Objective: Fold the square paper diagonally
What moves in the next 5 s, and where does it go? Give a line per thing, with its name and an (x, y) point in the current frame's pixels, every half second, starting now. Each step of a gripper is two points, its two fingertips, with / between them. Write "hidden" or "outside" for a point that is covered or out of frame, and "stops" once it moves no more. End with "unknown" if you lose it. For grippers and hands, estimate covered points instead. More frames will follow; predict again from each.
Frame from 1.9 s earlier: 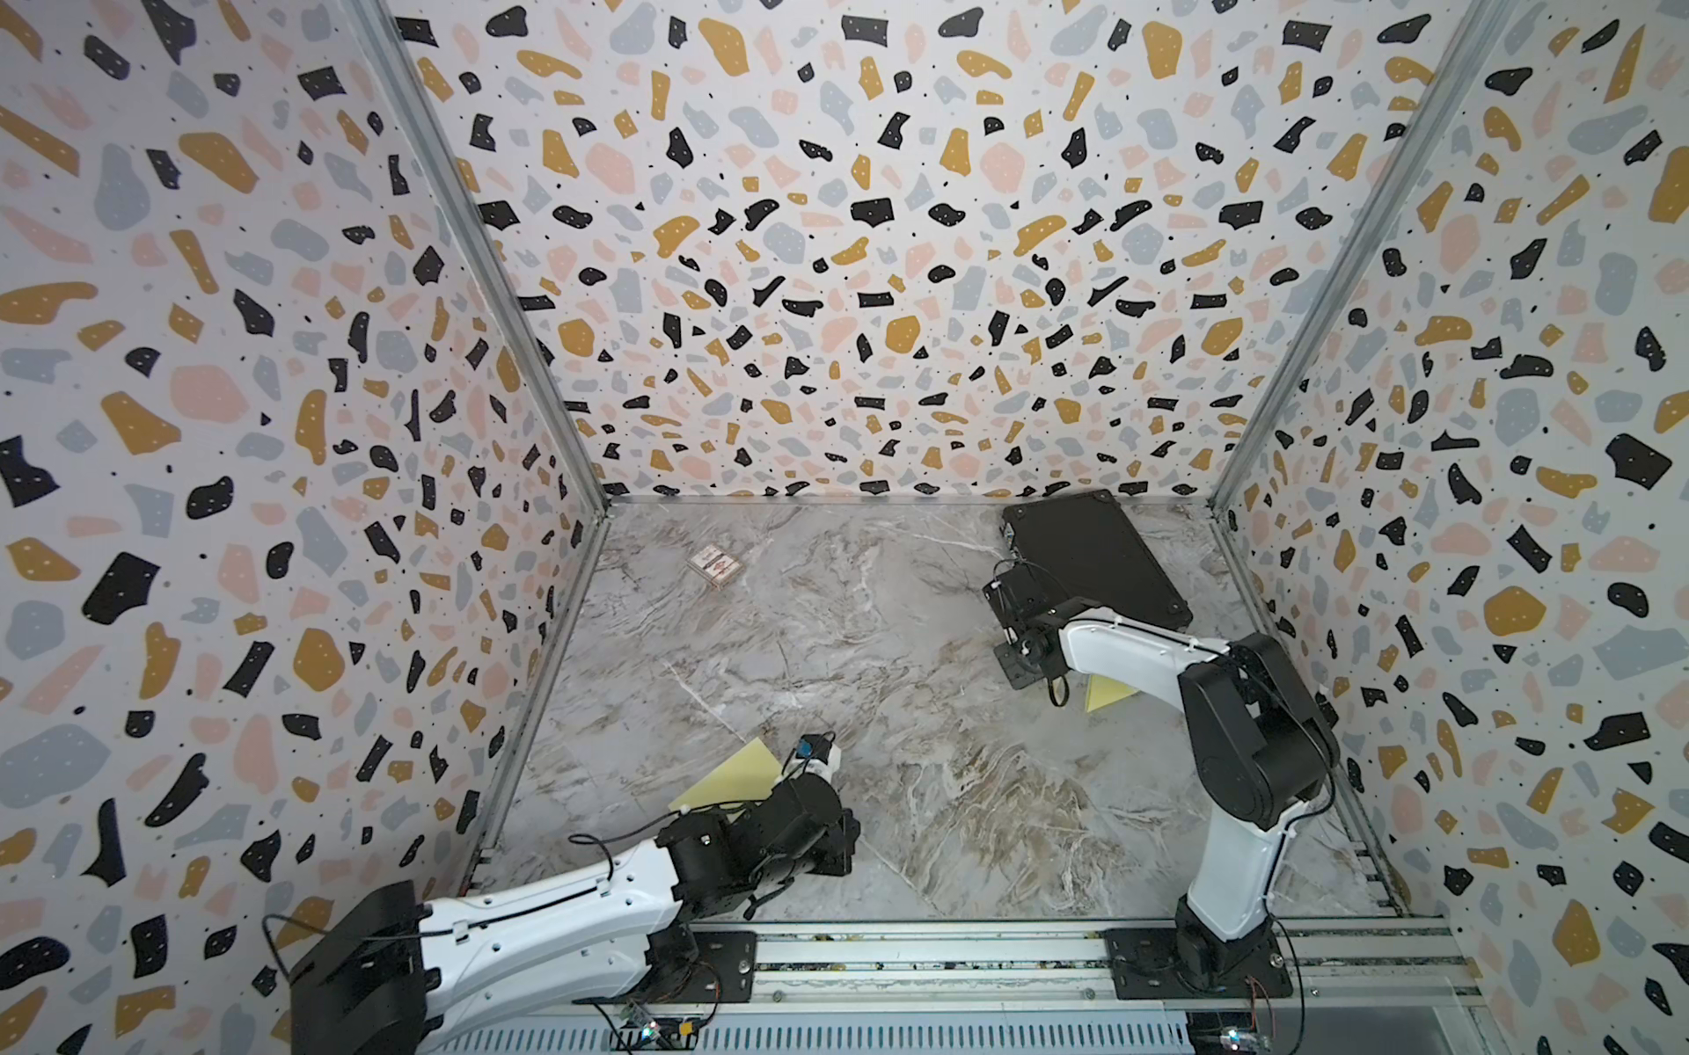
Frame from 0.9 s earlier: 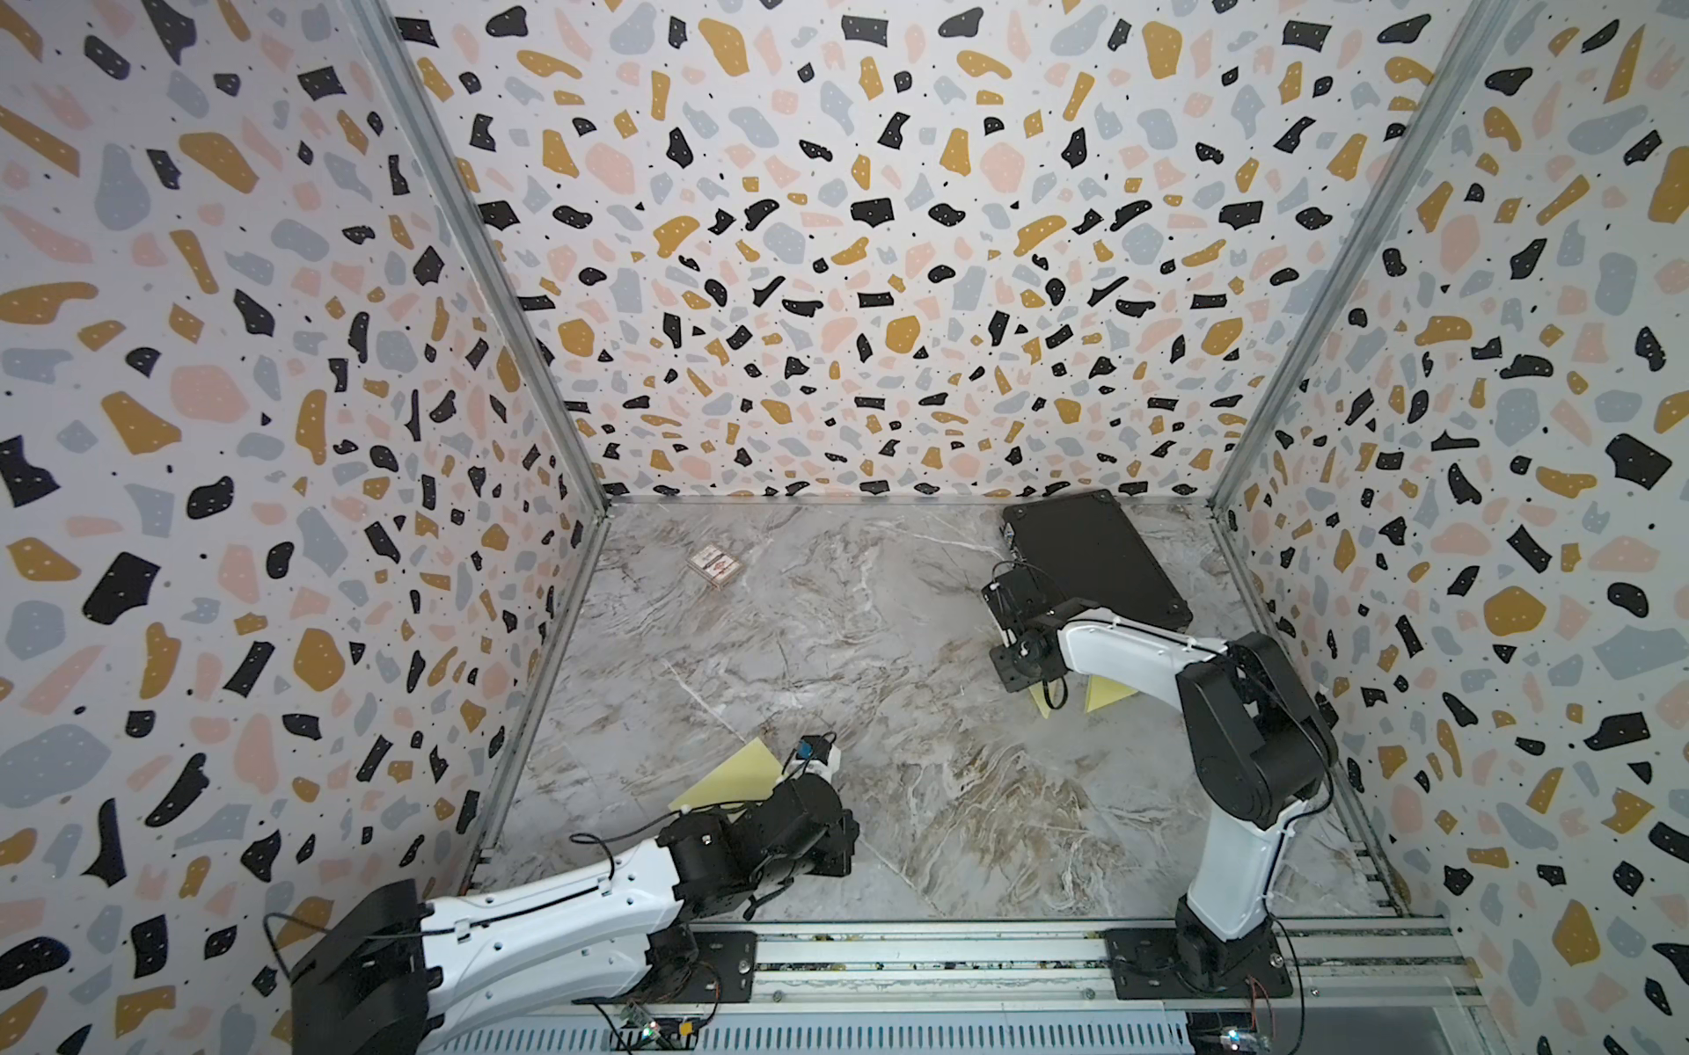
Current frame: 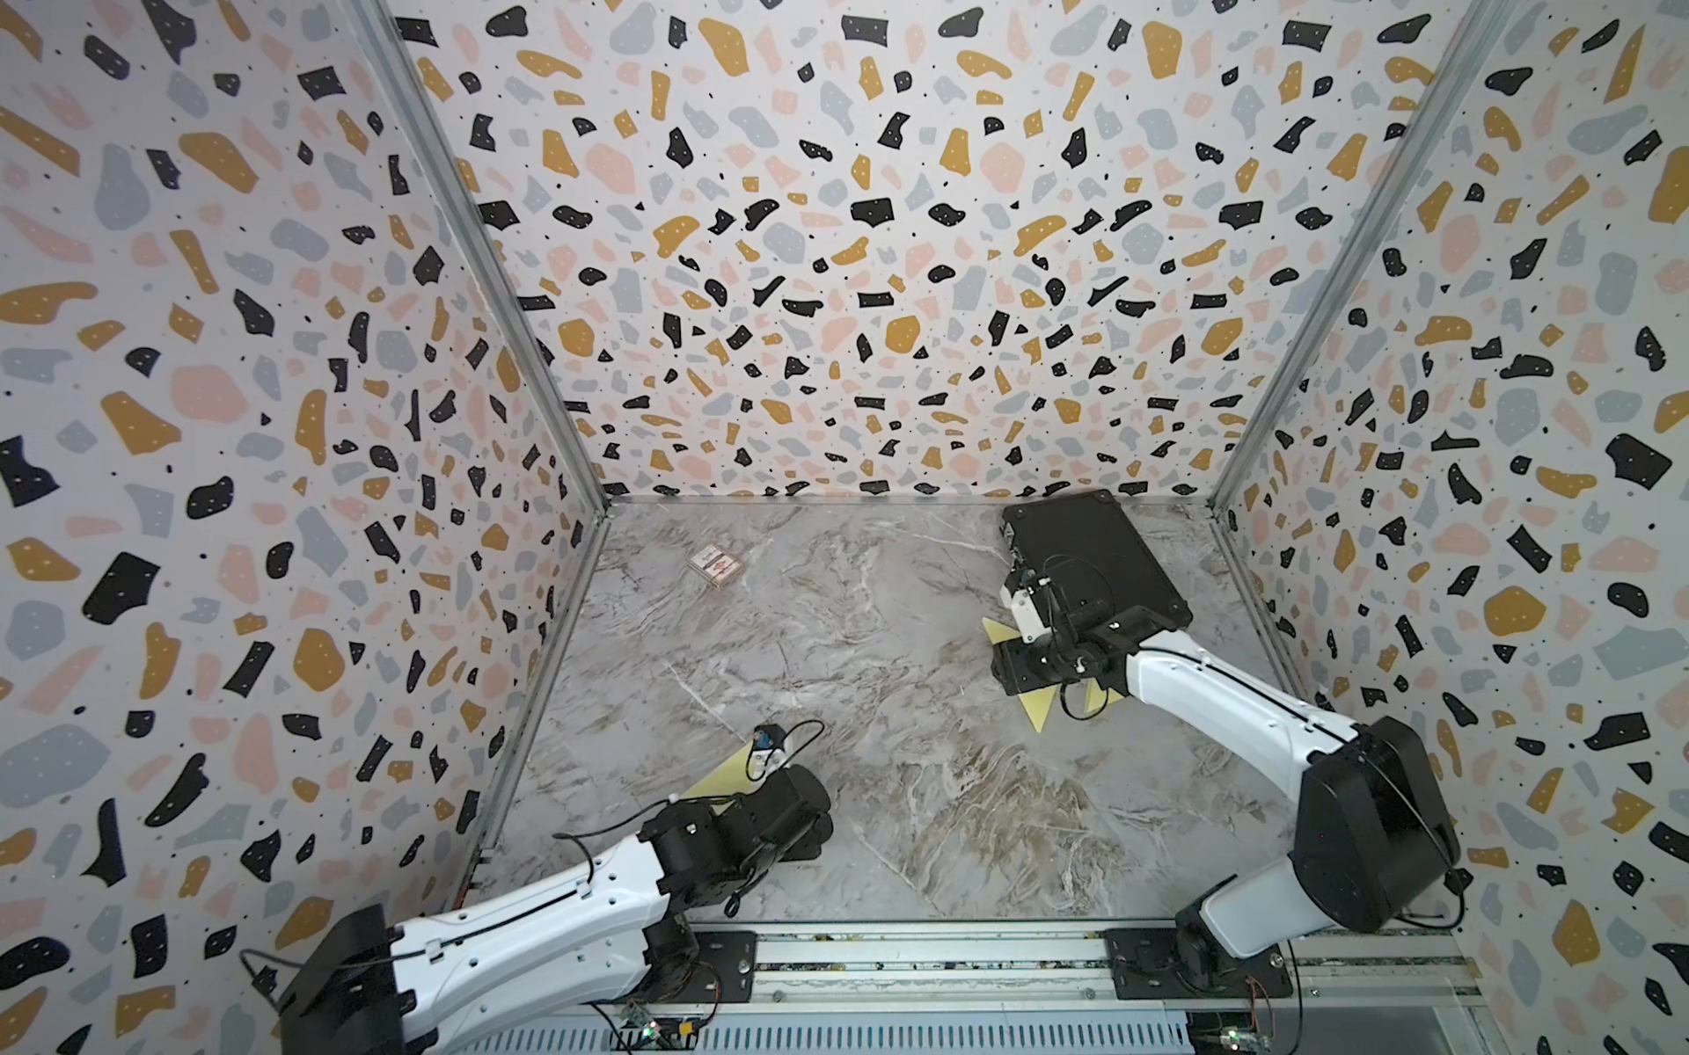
yellow square paper: (739, 802) (752, 812) (784, 807) (850, 802) (857, 801) (860, 799) (860, 797) stops
robot's left gripper: (799, 810)/(809, 810) (769, 806)/(777, 804) (812, 798)/(817, 796) (883, 796)/(885, 796) (898, 787)/(900, 786) (905, 767)/(907, 766) (854, 767)/(855, 767) (842, 787)/(843, 787) stops
robot's right gripper: (991, 670)/(1028, 661) (981, 748)/(1017, 739) (983, 777)/(1018, 775) (998, 779)/(1034, 780) (1031, 791)/(1069, 793) (1028, 792)/(1067, 792) (1002, 788)/(1047, 794) (960, 799)/(996, 804) (934, 802)/(970, 810) (911, 800)/(946, 807) (883, 783)/(915, 791)

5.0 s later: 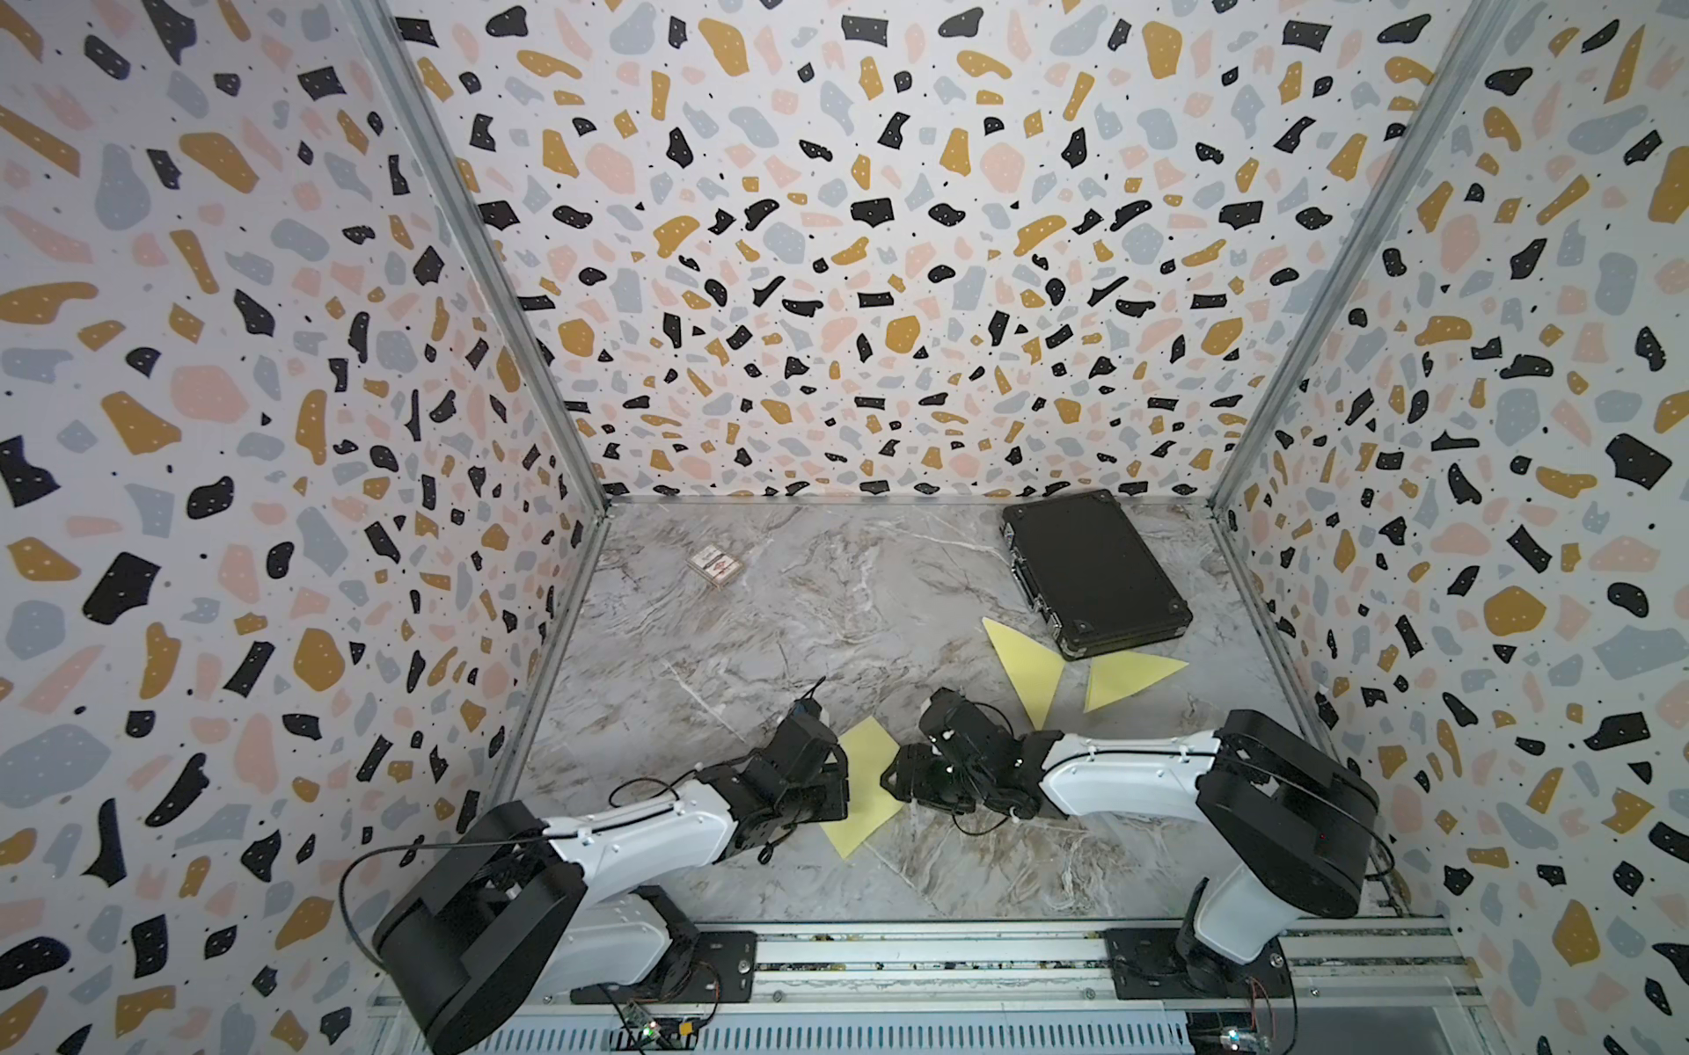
robot's right gripper: (881, 782)/(912, 790) (861, 765)/(889, 775) (865, 761)/(892, 771) (861, 753)/(883, 762) (860, 754)/(881, 762) (902, 780)/(935, 788) (888, 784)/(920, 792) (855, 760)/(882, 771) (850, 751)/(871, 761) (875, 770)/(901, 779) (905, 782)/(920, 787)

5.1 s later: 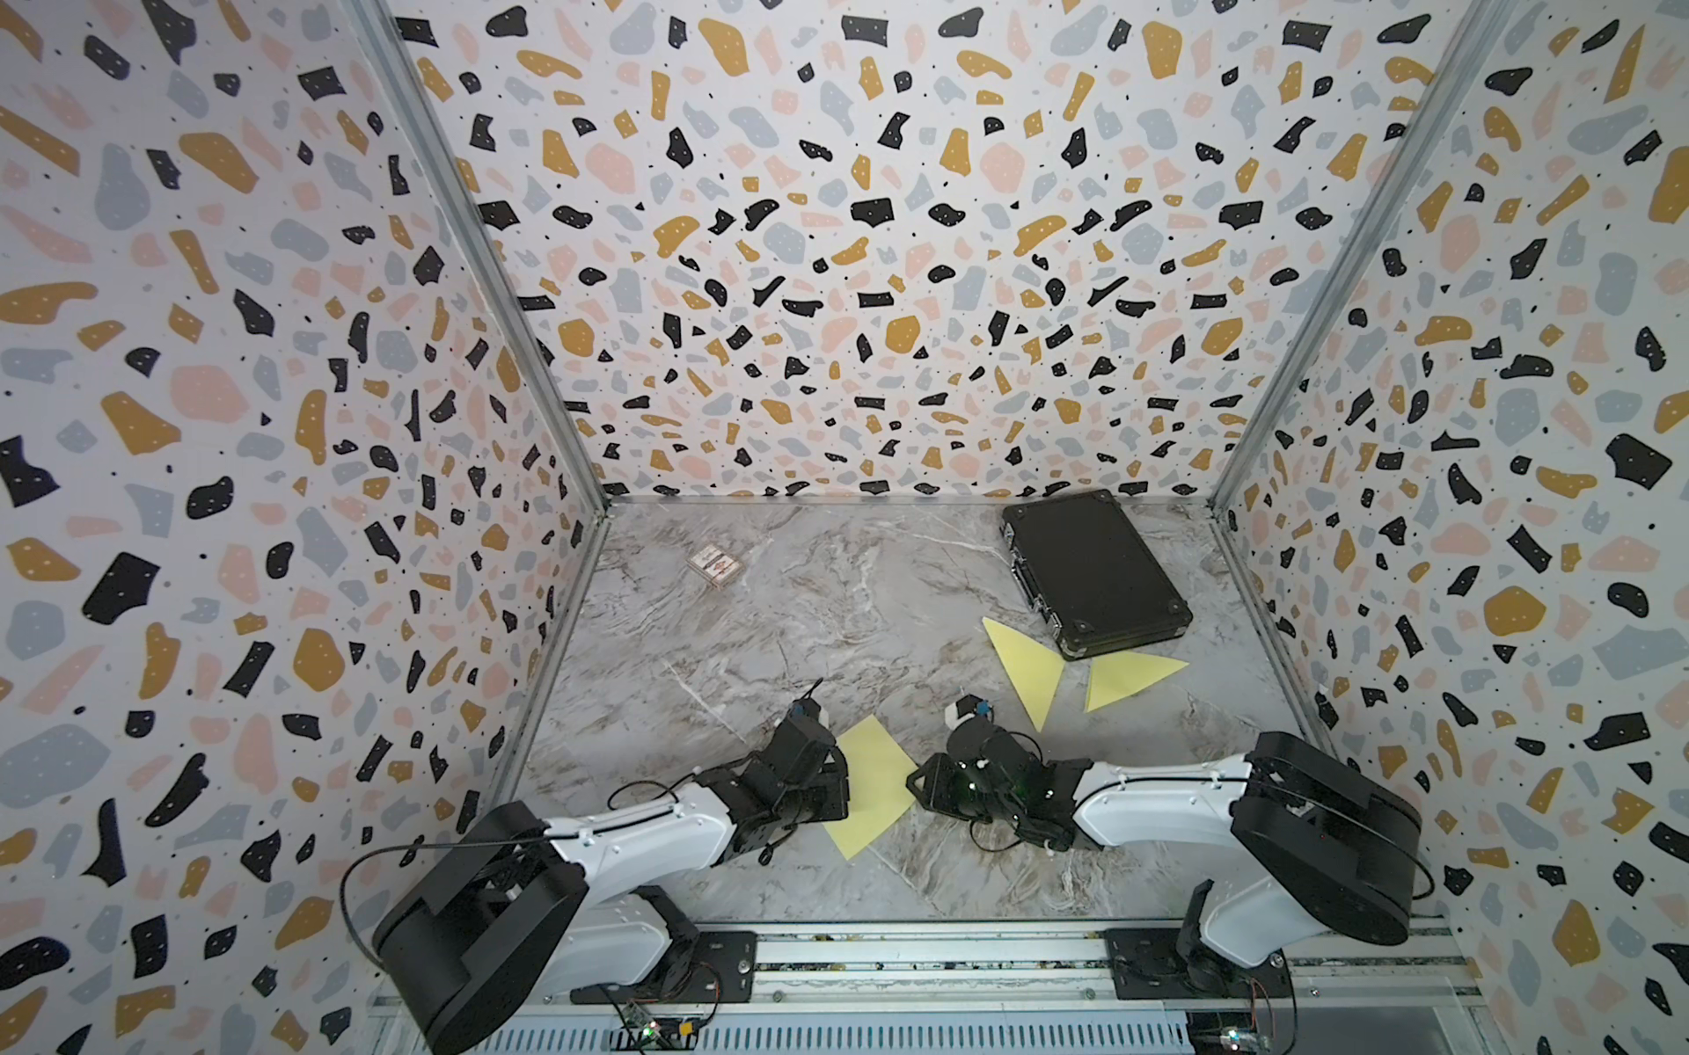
yellow square paper: (858, 786) (886, 796) (916, 807) (951, 818) (953, 818) (951, 818) (942, 817) stops
robot's left gripper: (842, 787)/(844, 787) (845, 790)/(846, 790) (871, 802)/(872, 802) (882, 820)/(883, 820) stops
robot's right gripper: (907, 782)/(919, 785) (921, 788)/(922, 789) (970, 793)/(972, 793) (1000, 800)/(1001, 799) (1000, 800)/(1001, 799) (993, 802)/(995, 802) (926, 807)/(927, 807) (917, 809)/(919, 809) stops

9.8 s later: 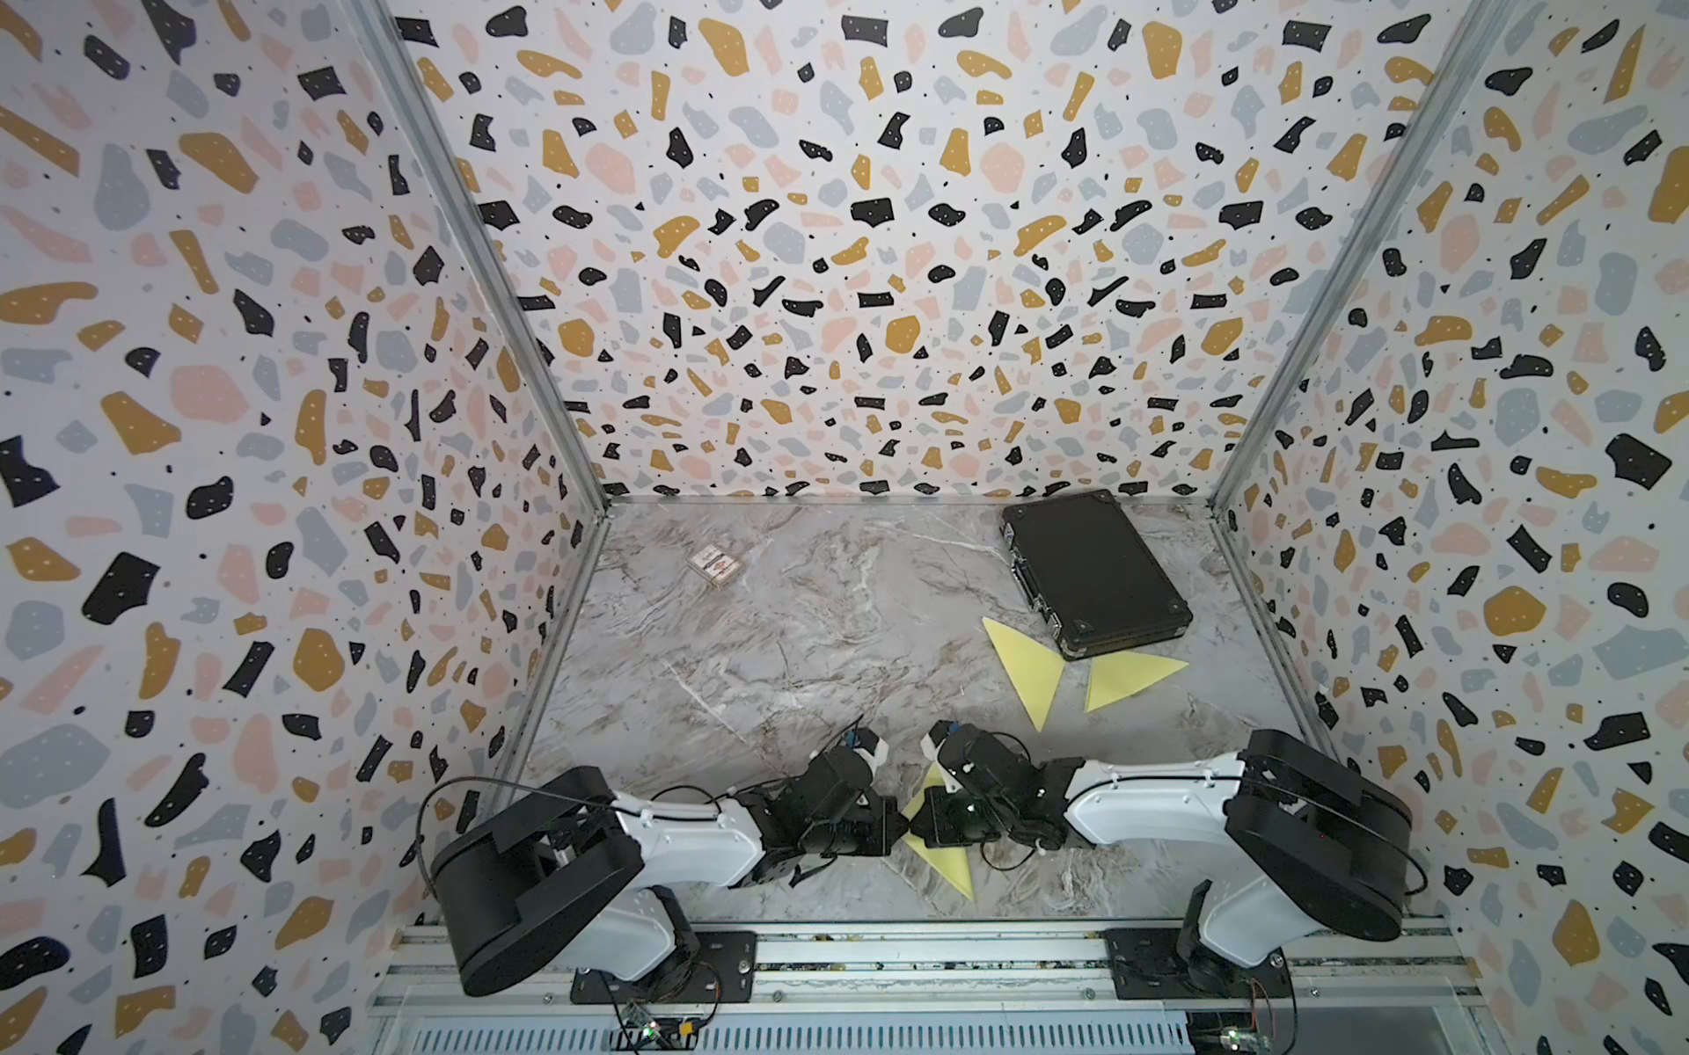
robot's right gripper: (912, 829)/(914, 829) (925, 824)/(926, 824) (951, 821)/(955, 821) (970, 815)/(984, 817) (954, 804)/(976, 809) (938, 802)/(955, 806) (938, 796)/(939, 796) (930, 780)/(945, 785) (935, 773)/(942, 775) (934, 751)/(935, 751) (925, 739)/(932, 740)

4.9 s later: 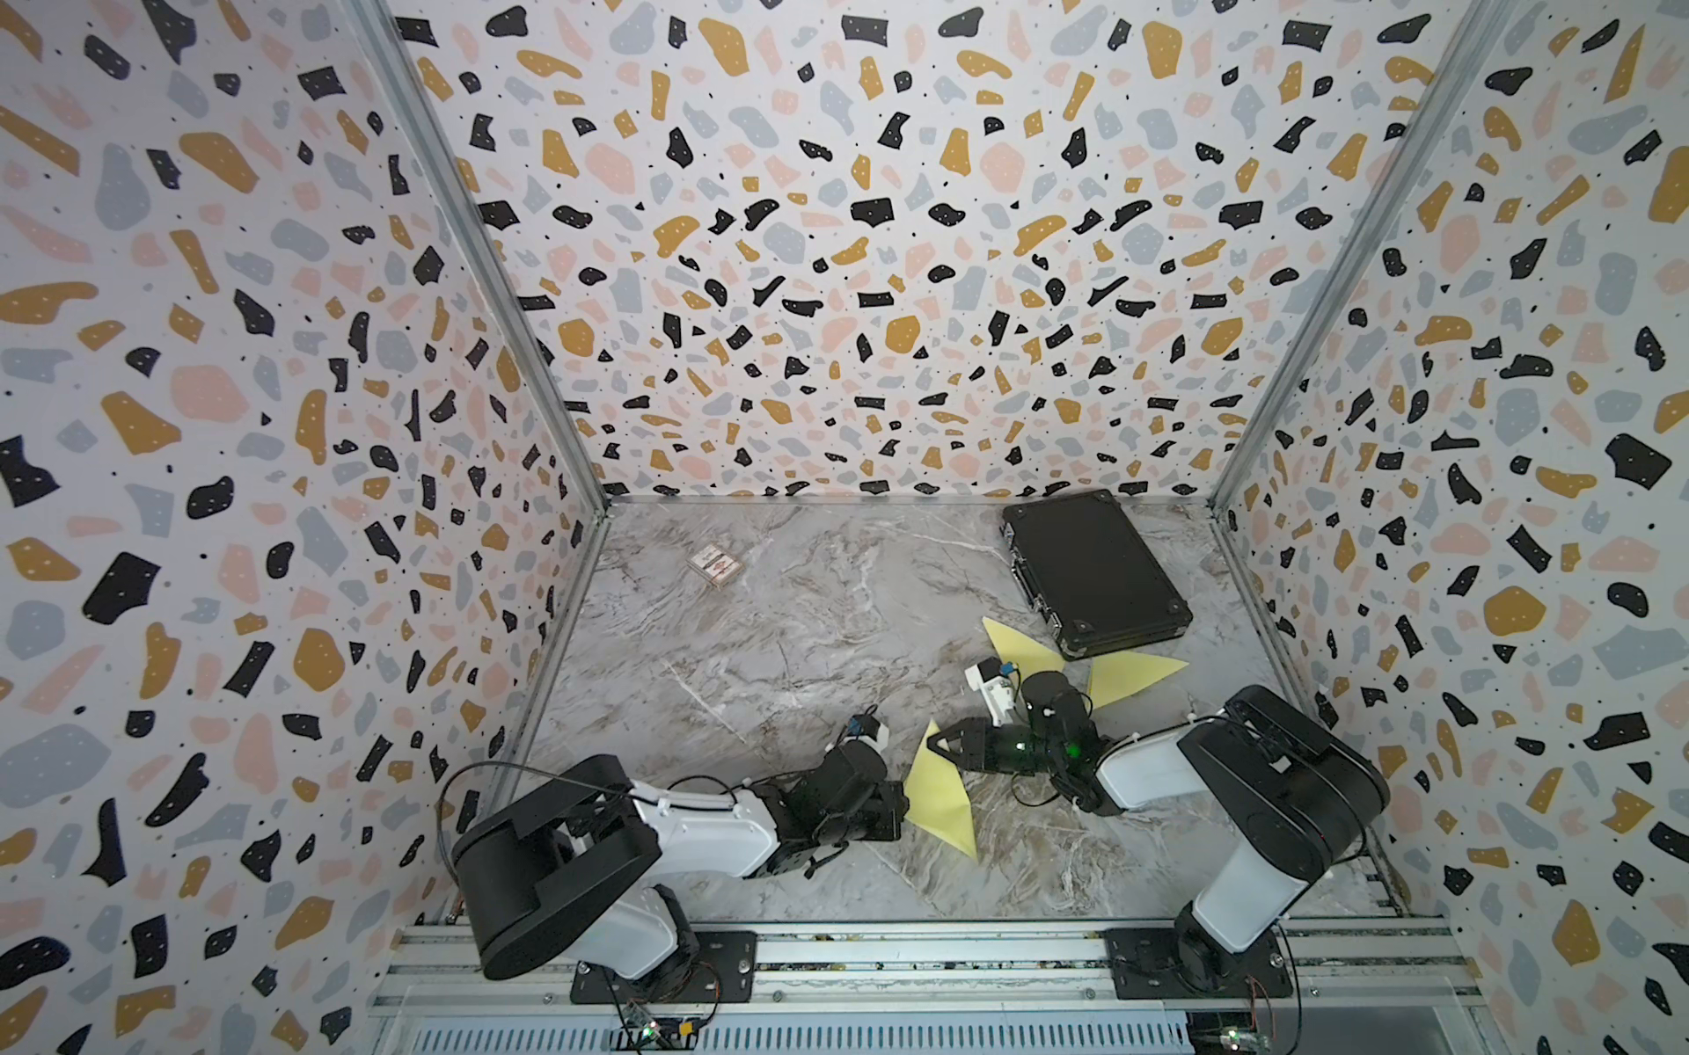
robot's right gripper: (928, 742)/(935, 744) (920, 725)/(926, 727) (918, 717)/(927, 720) (918, 726)/(930, 729) (918, 732)/(924, 734) (912, 723)/(930, 729) (938, 785)/(965, 794) (953, 805)/(976, 821) (959, 816)/(977, 836) stops

